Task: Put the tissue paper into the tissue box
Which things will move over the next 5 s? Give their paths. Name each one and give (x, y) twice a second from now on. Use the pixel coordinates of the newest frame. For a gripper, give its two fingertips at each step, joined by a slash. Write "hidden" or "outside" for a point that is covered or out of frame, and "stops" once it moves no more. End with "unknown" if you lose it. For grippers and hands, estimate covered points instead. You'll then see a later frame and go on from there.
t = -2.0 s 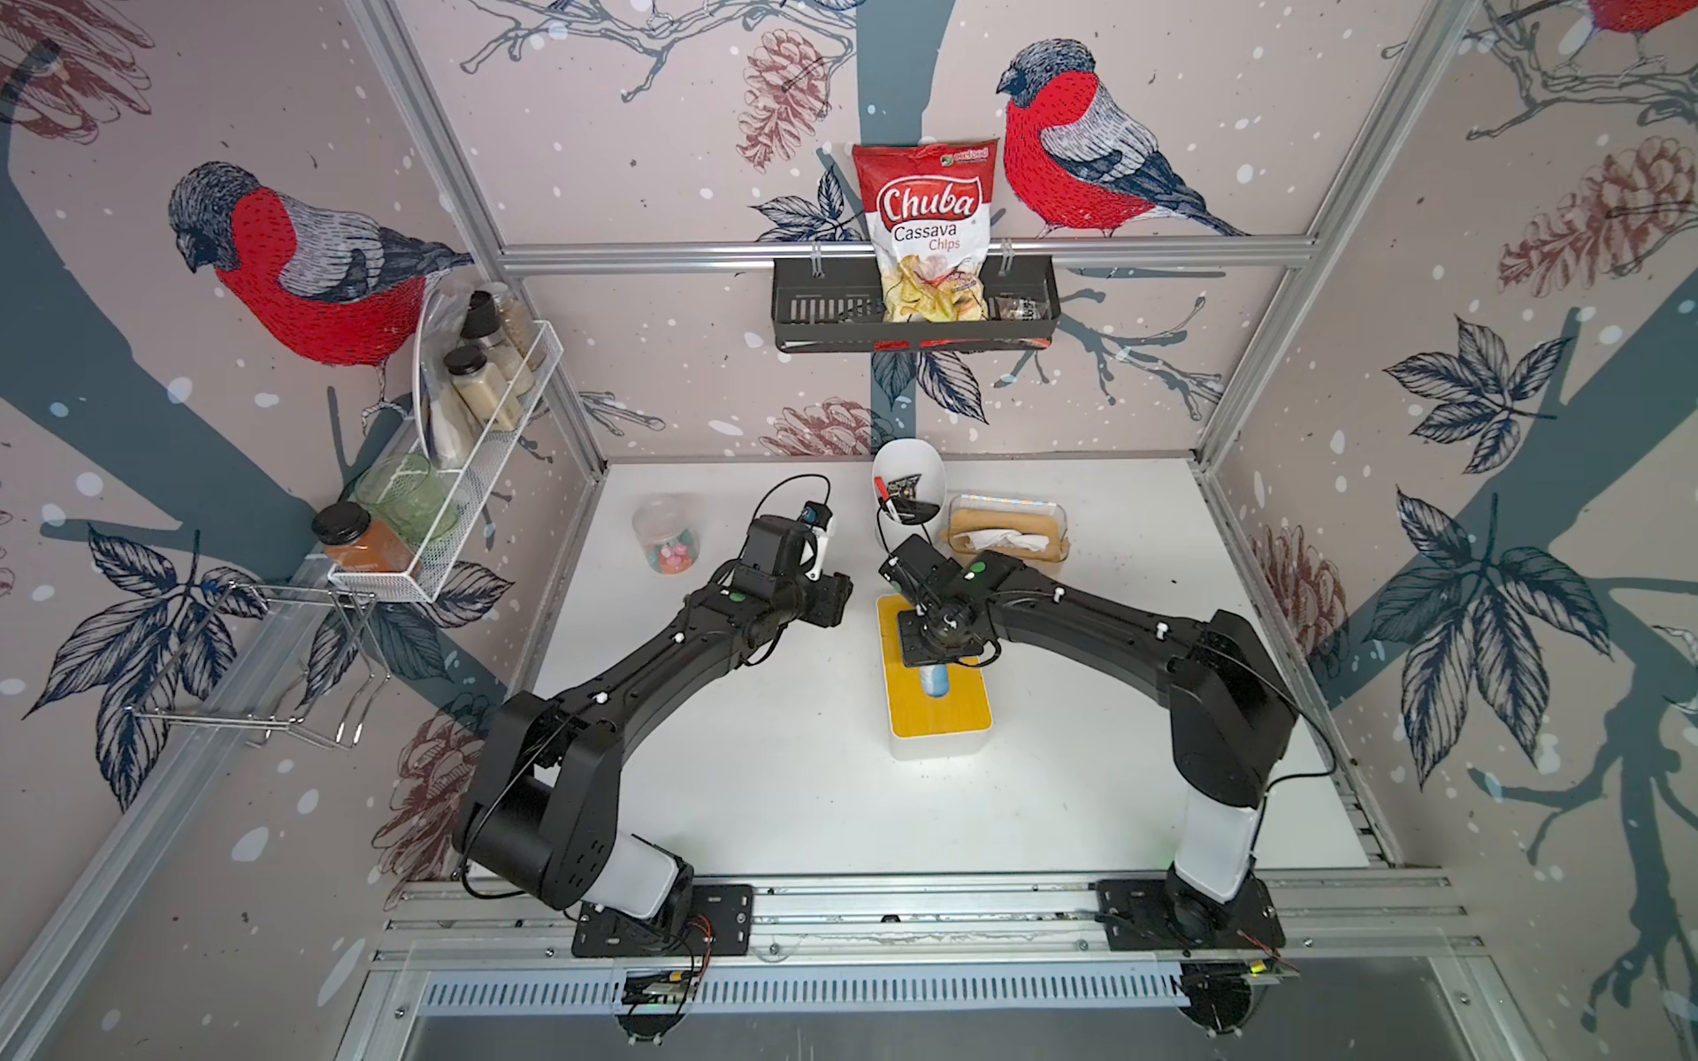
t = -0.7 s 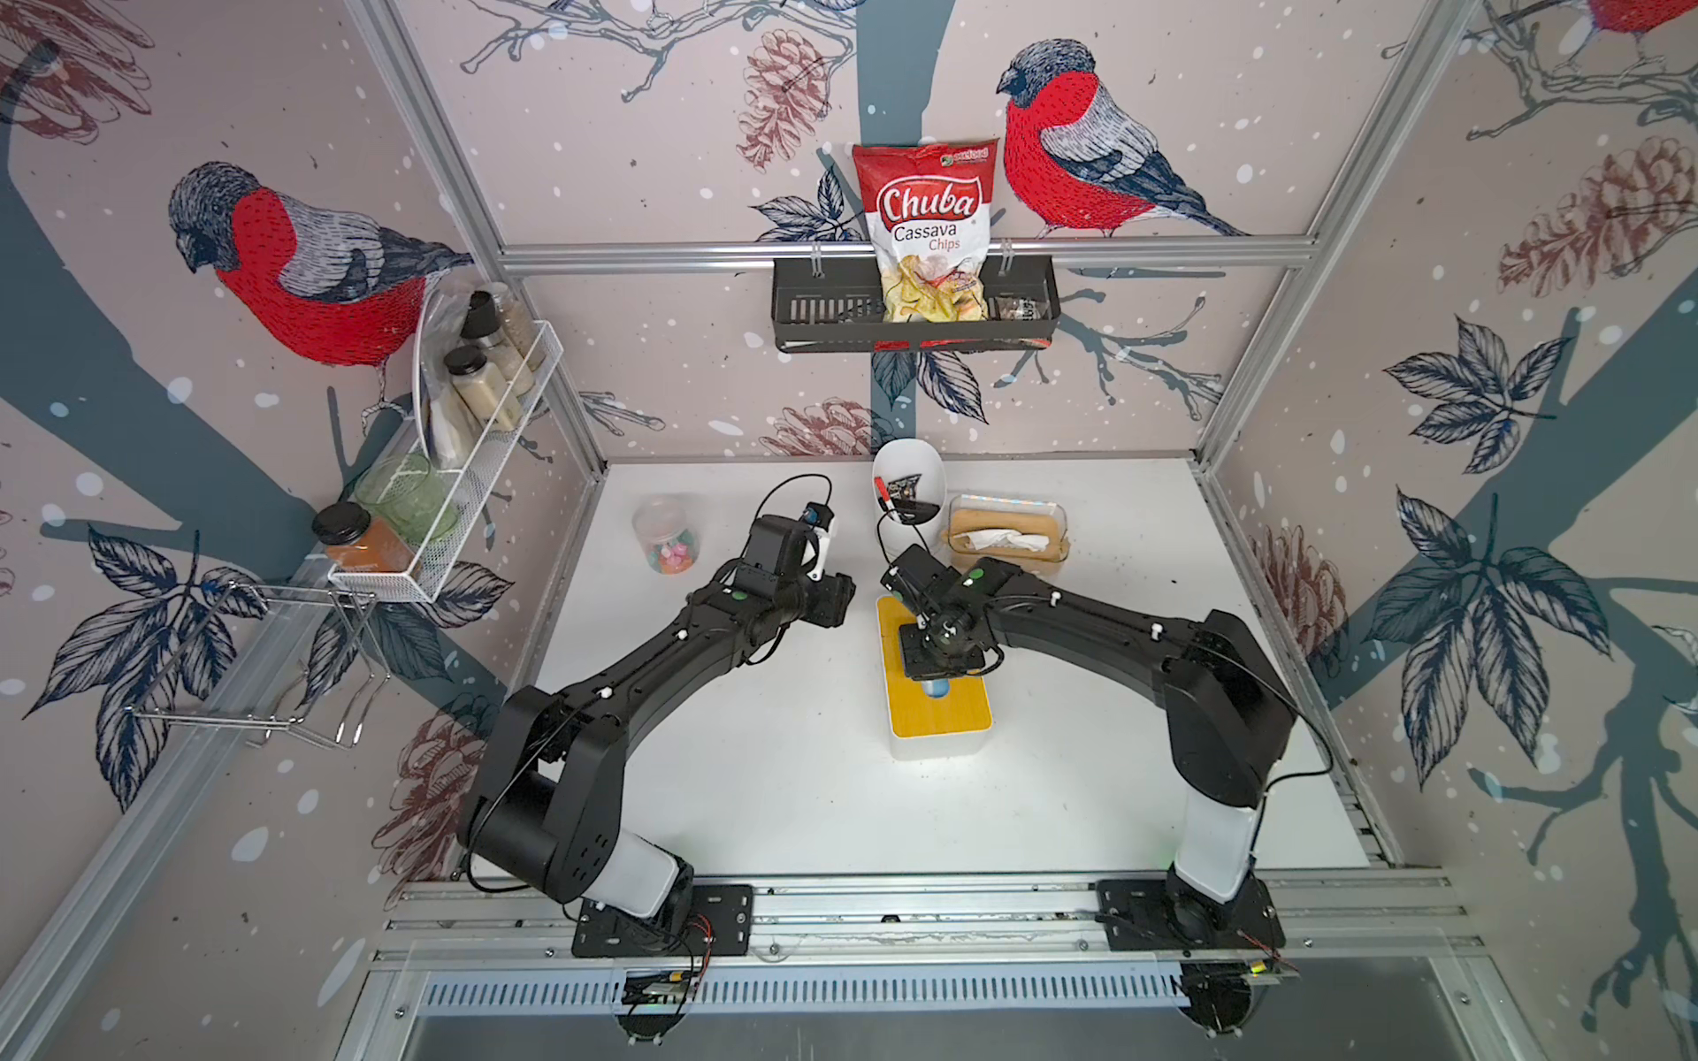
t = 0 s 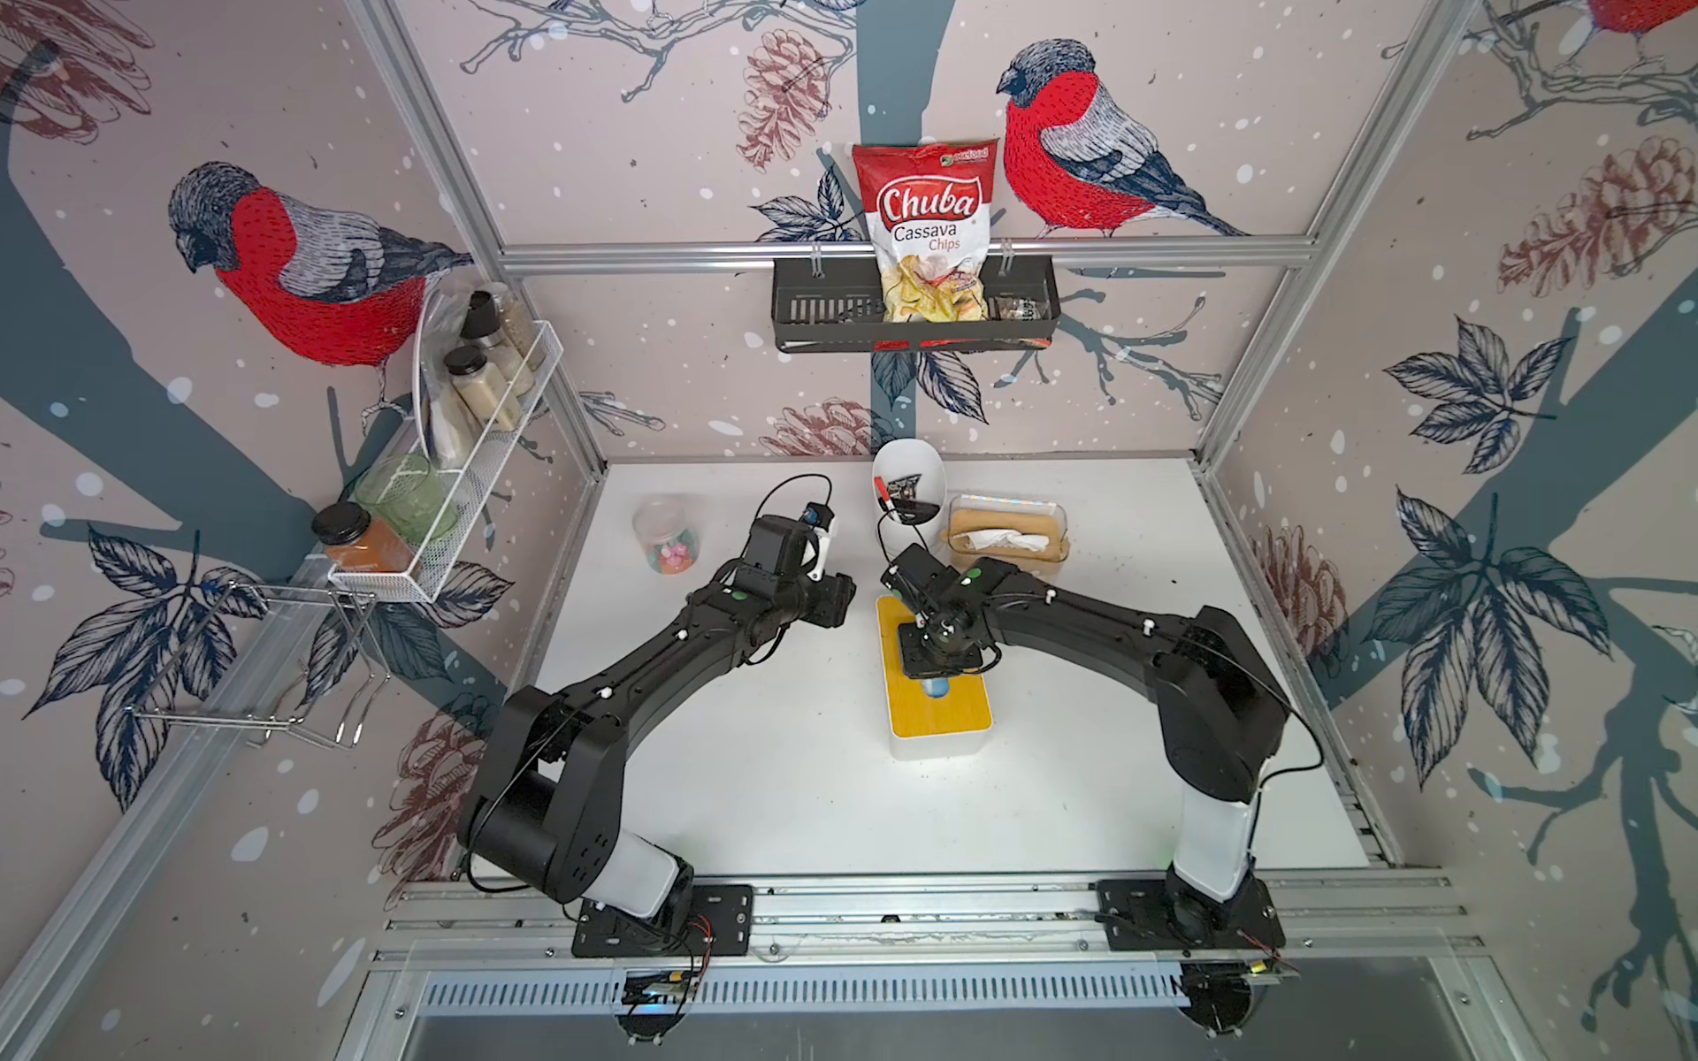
robot's left gripper: (817, 579)/(854, 589) (817, 579)/(854, 590) (820, 580)/(855, 590) (839, 585)/(871, 594) (867, 609)/(896, 616) (874, 621)/(895, 626) (877, 622)/(894, 626) (875, 620)/(896, 624) (870, 622)/(894, 626) (866, 621)/(894, 626) (858, 606)/(889, 609)

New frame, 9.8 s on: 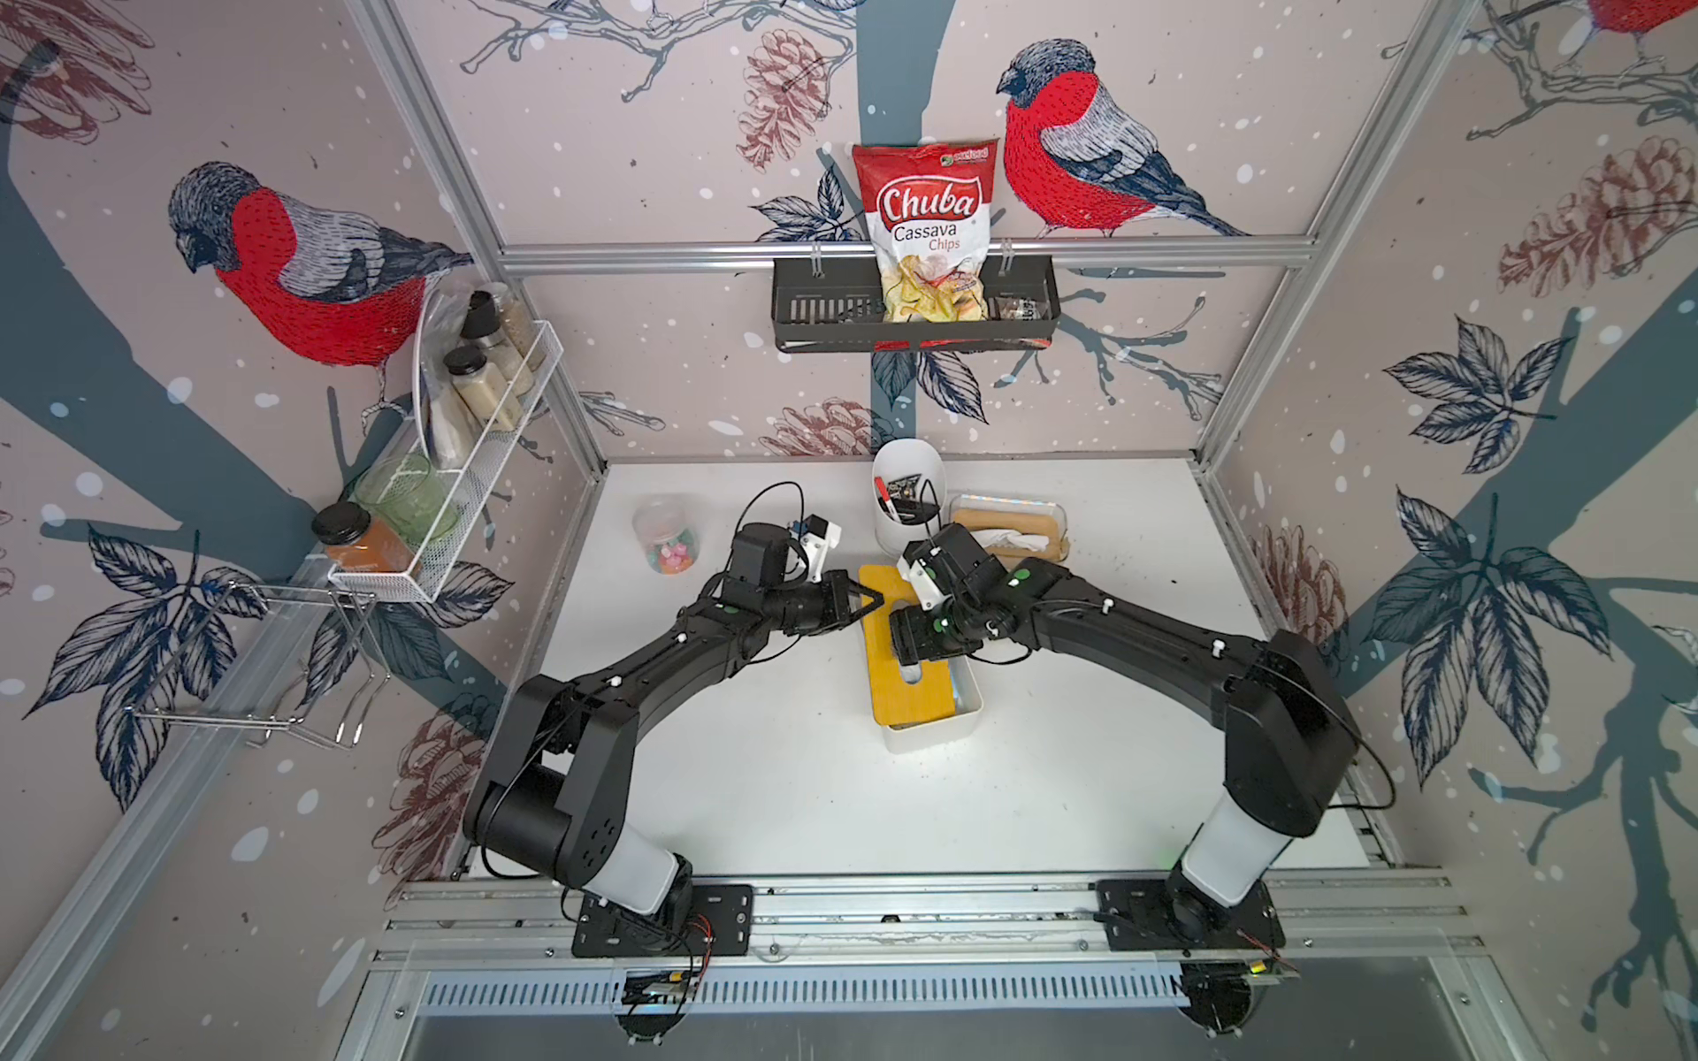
robot's right gripper: (883, 648)/(920, 642) (869, 634)/(924, 624) (924, 591)/(936, 590) (926, 586)/(942, 585) (896, 594)/(942, 589) (891, 601)/(938, 593) (889, 602)/(937, 594) (889, 607)/(937, 598) (899, 603)/(946, 593) stops

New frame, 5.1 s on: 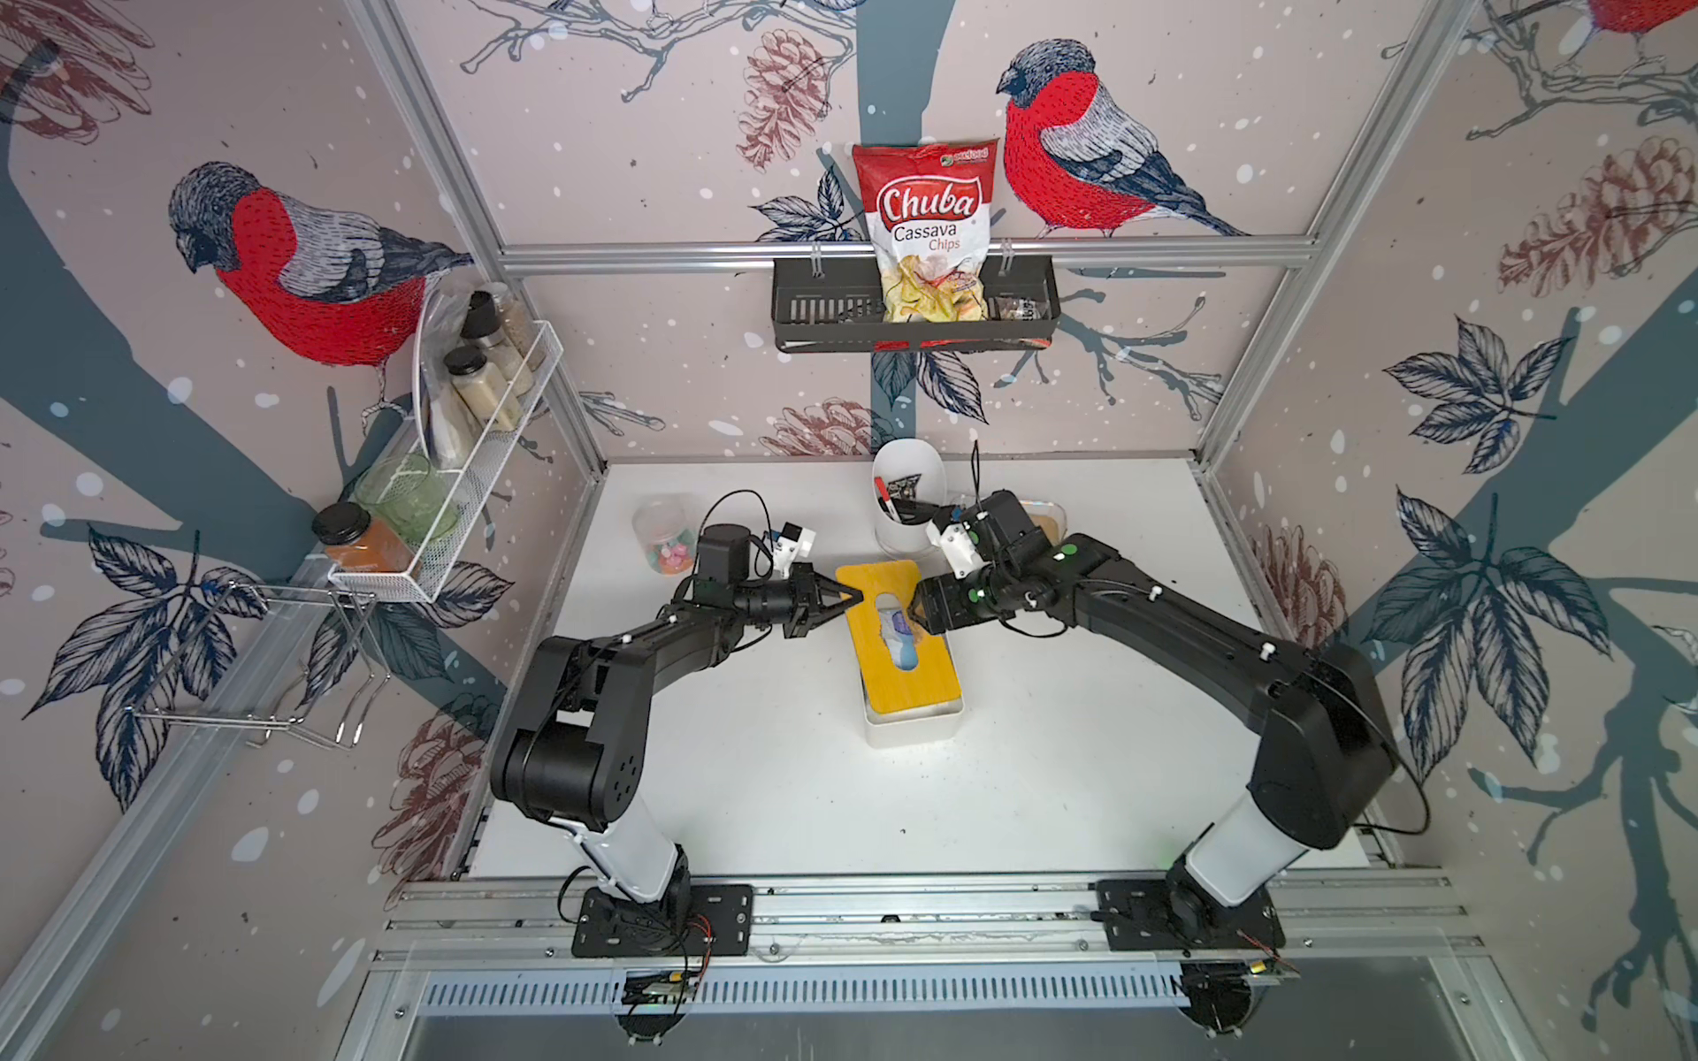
yellow slotted lid: (899, 637) (901, 637) (900, 634) (904, 623) (905, 605) (914, 582) (948, 548) (992, 520) (1000, 521) (964, 538) (926, 569)
robot's left gripper: (861, 598)/(862, 597) (862, 598)/(863, 596) (862, 594)/(863, 593) (865, 590)/(865, 588) (859, 571)/(859, 569) (854, 568)/(854, 566) (836, 564)/(854, 552) (845, 558)/(883, 579) (875, 580)/(889, 593) (834, 623)/(836, 623) (804, 645)/(805, 645)
robot's right gripper: (909, 614)/(952, 603) (924, 623)/(937, 618) (938, 622)/(963, 617) (931, 635)/(964, 638) (930, 619)/(944, 632) (939, 618)/(940, 619) (1001, 557)/(1002, 559) (1028, 542)/(1029, 543) (1026, 548)/(1028, 549) (1001, 557)/(1003, 558) (956, 591)/(958, 592)

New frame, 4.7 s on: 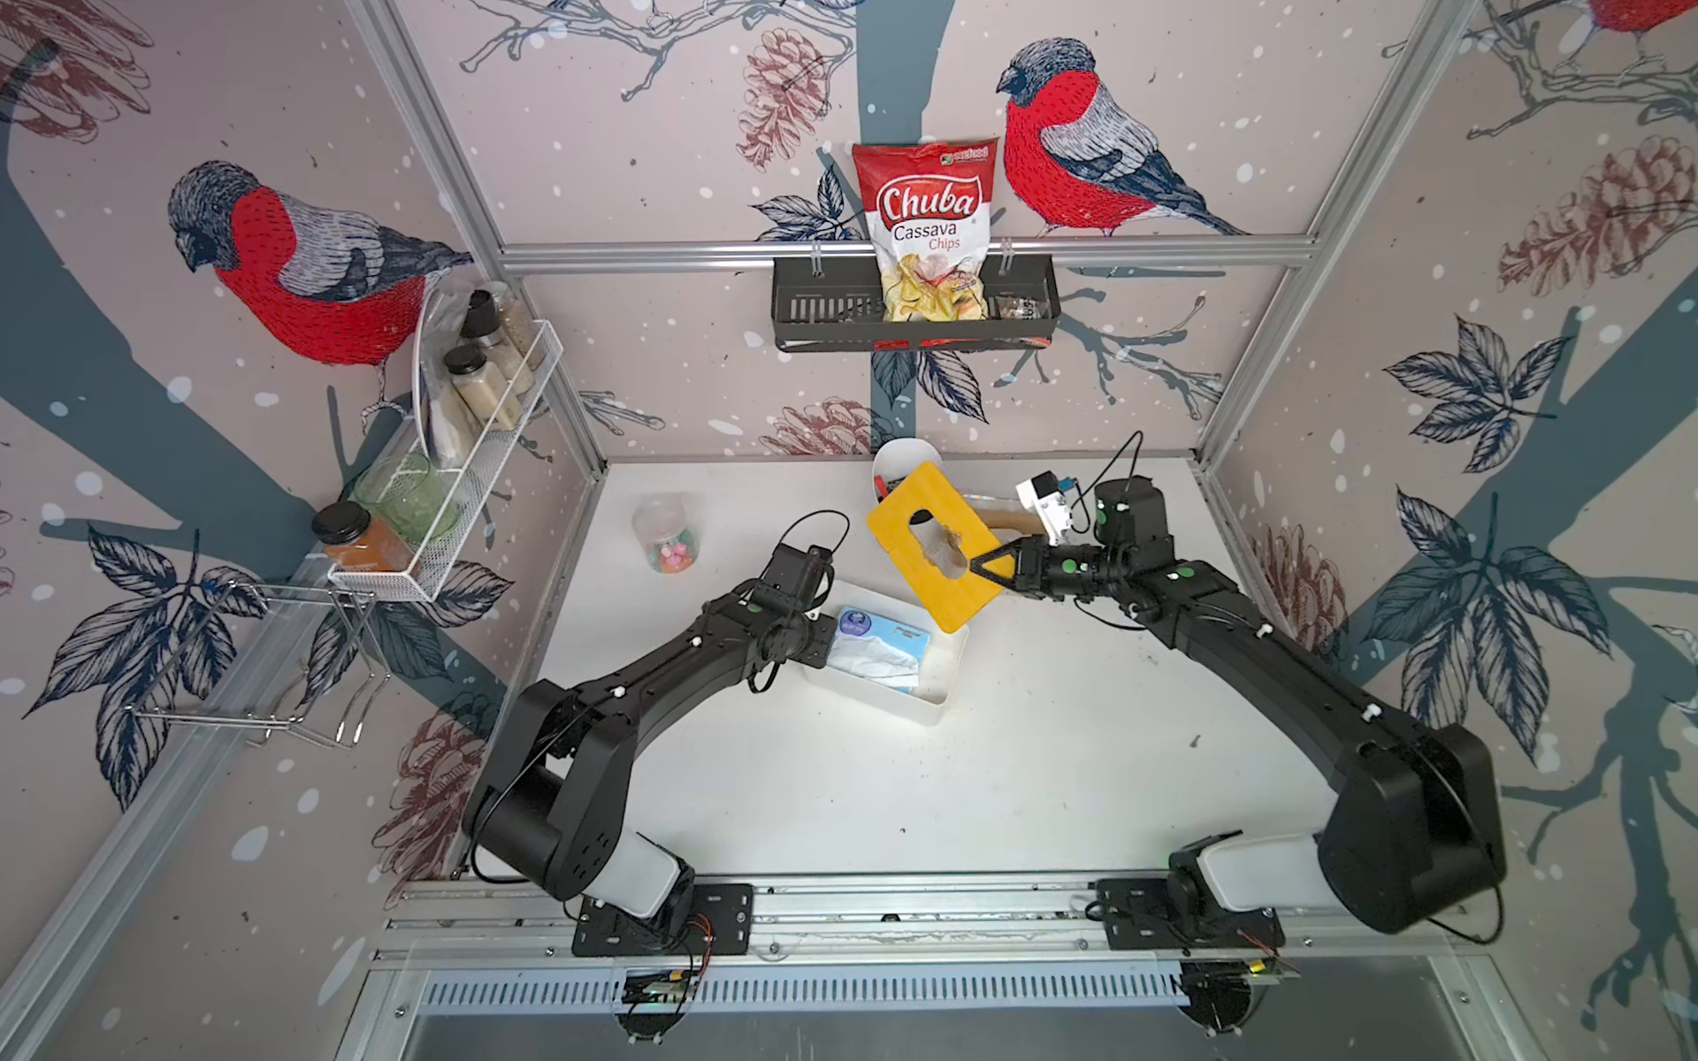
yellow slotted lid: (939, 549) (917, 582) (896, 615) (880, 644) (888, 646) (891, 627) (888, 606) (910, 594) (905, 617) (888, 626) (880, 628)
robot's left gripper: (811, 633)/(813, 634) (798, 628)/(818, 629) (786, 576)/(837, 590) (810, 605)/(851, 623) (850, 633)/(854, 636) (850, 619)/(851, 620) (845, 603)/(846, 603) (803, 583)/(819, 577) (787, 616)/(829, 610) (795, 627)/(839, 618) (804, 632)/(847, 622)
robot's right gripper: (973, 565)/(976, 566) (955, 597)/(957, 597) (934, 627)/(936, 626) (923, 648)/(923, 646) (938, 643)/(938, 641) (951, 626)/(951, 616) (947, 606)/(947, 606) (970, 591)/(970, 592) (952, 624)/(953, 627) (931, 628)/(933, 631) (923, 634)/(925, 637)

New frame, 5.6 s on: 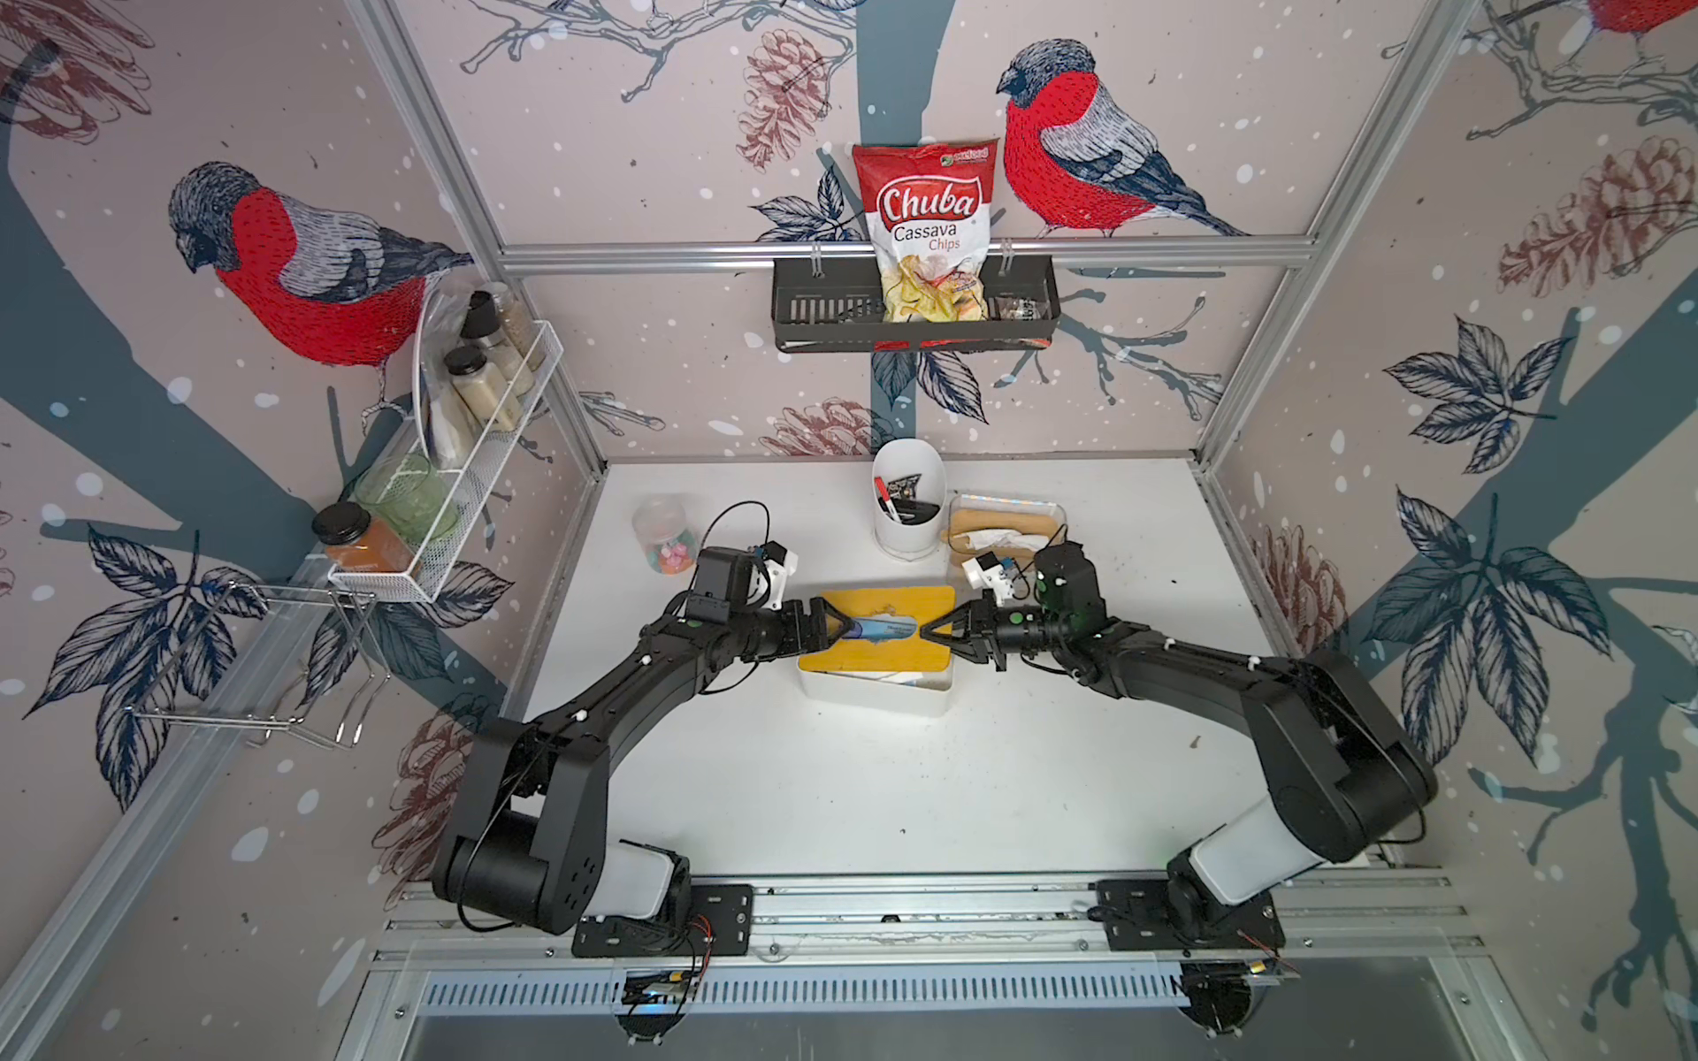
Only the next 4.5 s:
yellow slotted lid: (878, 629) (876, 631) (873, 633) (877, 636) (877, 640) (874, 643) (878, 650) (900, 656) (896, 672) (875, 691)
white tissue box: (875, 653) (873, 653) (873, 653) (877, 653) (877, 656) (874, 659) (878, 666) (900, 670) (896, 685) (876, 705)
blue and white tissue pack: (875, 647) (873, 647) (873, 647) (877, 647) (877, 649) (874, 651) (878, 658) (900, 662) (896, 675) (873, 694)
robot's left gripper: (807, 633)/(850, 624) (806, 635)/(848, 625) (808, 638)/(845, 632) (812, 634)/(845, 630) (811, 634)/(844, 633) (809, 636)/(842, 635) (808, 640)/(843, 641) (834, 631)/(870, 643) (835, 606)/(885, 627) (773, 629)/(828, 630)
robot's right gripper: (922, 633)/(923, 635) (919, 636)/(921, 639) (918, 639)/(919, 641) (923, 642)/(925, 646) (939, 648)/(946, 656) (953, 663)/(965, 671) (958, 647)/(973, 653) (959, 629)/(982, 629) (956, 652)/(979, 649) (909, 710)/(927, 701)

